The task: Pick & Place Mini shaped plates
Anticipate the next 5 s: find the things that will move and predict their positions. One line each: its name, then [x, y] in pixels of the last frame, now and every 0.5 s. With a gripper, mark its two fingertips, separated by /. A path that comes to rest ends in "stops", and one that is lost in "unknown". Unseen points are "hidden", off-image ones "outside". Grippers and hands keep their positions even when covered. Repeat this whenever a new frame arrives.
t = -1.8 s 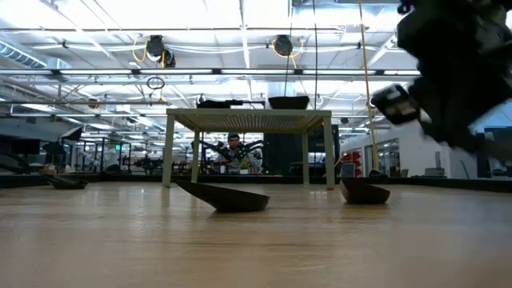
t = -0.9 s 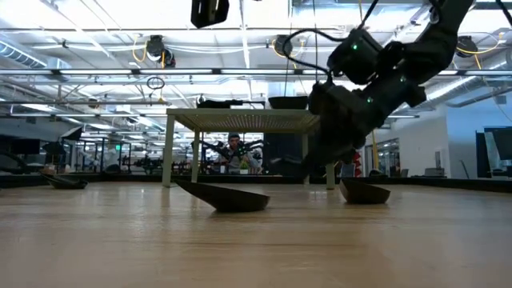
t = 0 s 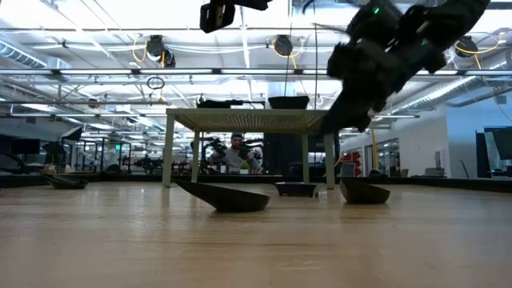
small dark square dish: [296, 189] [296, 189] [296, 189] [296, 189] [296, 189] [296, 189] [286, 188] [294, 166] [275, 38] [228, 64] [217, 85]
robot's left gripper: [267, 7]/[269, 0] [266, 23]/[268, 18] [289, 58]/[289, 55] [295, 127]/[294, 125] [297, 149]/[294, 150] [295, 174]/[294, 178] [286, 186]/[285, 191] [291, 161]/[291, 162] [277, 33]/[277, 33] [232, 60]/[232, 60] [221, 80]/[221, 80]
robot's right gripper: [320, 130]/[319, 136] [358, 82]/[357, 86] [374, 71]/[375, 74] [372, 74]/[373, 77] [372, 75]/[373, 78] [372, 75]/[373, 78] [372, 75]/[372, 78] [372, 75]/[372, 78] [371, 75]/[372, 77] [369, 72]/[370, 74] [369, 71]/[370, 74]

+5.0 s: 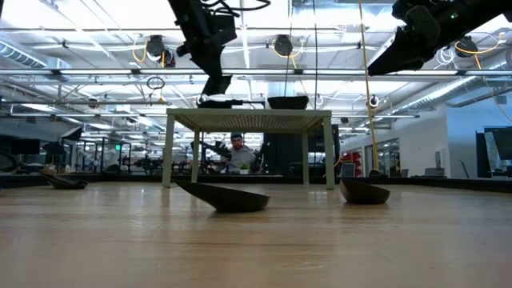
small dark square dish: [217, 85] [215, 94] [214, 98] [214, 101] [214, 103] [214, 103] [214, 103] [214, 103] hidden hidden hidden
dark teardrop-shaped dish: [226, 198] [226, 198] [226, 198] [226, 198] [226, 198] [226, 198] [226, 198] [228, 197] [234, 197] [240, 196] [235, 197]
robot's left gripper: [221, 80]/[221, 80] [219, 91]/[219, 91] [217, 92]/[218, 92] [219, 99]/[219, 99] [220, 90]/[225, 91] [178, 60]/[185, 54] [165, 83]/[176, 66] [214, 159]/[235, 140] [244, 172]/[265, 156] [213, 176]/[237, 163] [204, 180]/[228, 169]

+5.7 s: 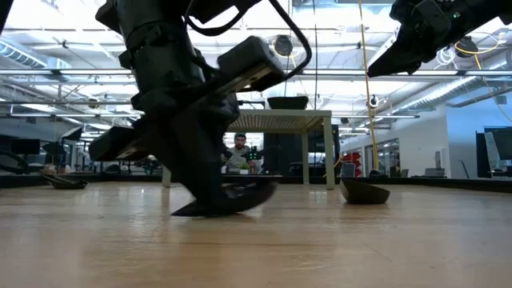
dark teardrop-shaped dish: [227, 199] [264, 111] [264, 73] [235, 87] [244, 98] [245, 98] [246, 98] [245, 98] [244, 98] [243, 101] [241, 103]
robot's left gripper: [209, 208]/[211, 208] [262, 109]/[262, 109] [261, 66]/[261, 66] [226, 90]/[226, 90] [236, 101]/[237, 101] [237, 101]/[238, 101] [237, 101]/[238, 101] [238, 101]/[238, 101] [236, 101]/[237, 101] [235, 104]/[236, 104] [233, 105]/[233, 105]
robot's right gripper: [370, 71]/[369, 75] [370, 71]/[369, 75] [370, 71]/[368, 74] [369, 74]/[368, 75] [369, 75]/[368, 76] [375, 27]/[377, 30] [387, 29]/[388, 32] stops

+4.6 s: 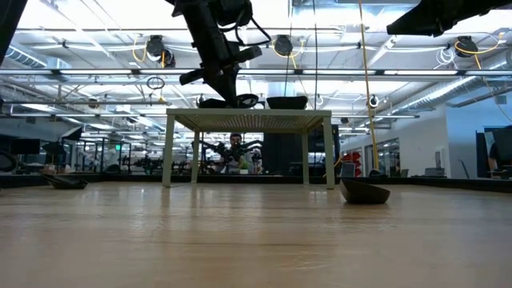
dark teardrop-shaped dish: [243, 102] [240, 103] [234, 104] stops
dark oval dish: hidden hidden hidden hidden hidden hidden hidden hidden [5, 188] [8, 190] [21, 189]
robot's left gripper: [235, 104]/[236, 104] [231, 106]/[232, 106] [228, 107]/[232, 106] [225, 85]/[234, 81] [128, 86]/[141, 87] [19, 122]/[20, 125] outside outside outside outside outside

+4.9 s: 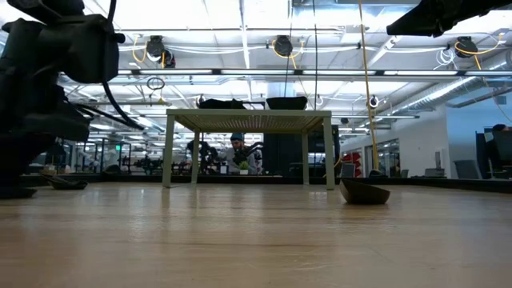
dark oval dish: [11, 192] [61, 178] [182, 88] [211, 84] [241, 81] [243, 85] [247, 89] [240, 94] [239, 97] stops
robot's left gripper: outside [35, 178]/[36, 178] [173, 95]/[174, 95] [228, 78]/[228, 78] [238, 82]/[238, 81] [239, 87]/[239, 87] [243, 90]/[243, 90] [234, 95]/[235, 95] stops

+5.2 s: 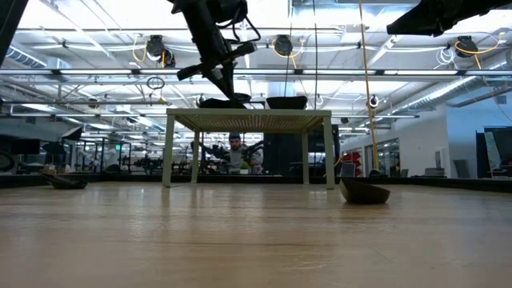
dark shallow leaf-shaped dish: [65, 182] [65, 182] [65, 182] [65, 182] [65, 182] [65, 182] [65, 182] [65, 182] [64, 182] [63, 178] [61, 170]
robot's left gripper: [232, 98]/[234, 97] [232, 98]/[235, 97] [230, 95]/[235, 93] [150, 83]/[155, 83] [82, 126]/[82, 126] [84, 114]/[82, 114] [55, 144]/[51, 144] [63, 164]/[56, 166] [70, 182]/[76, 186] [75, 192]/[82, 194] [86, 189]/[93, 182]

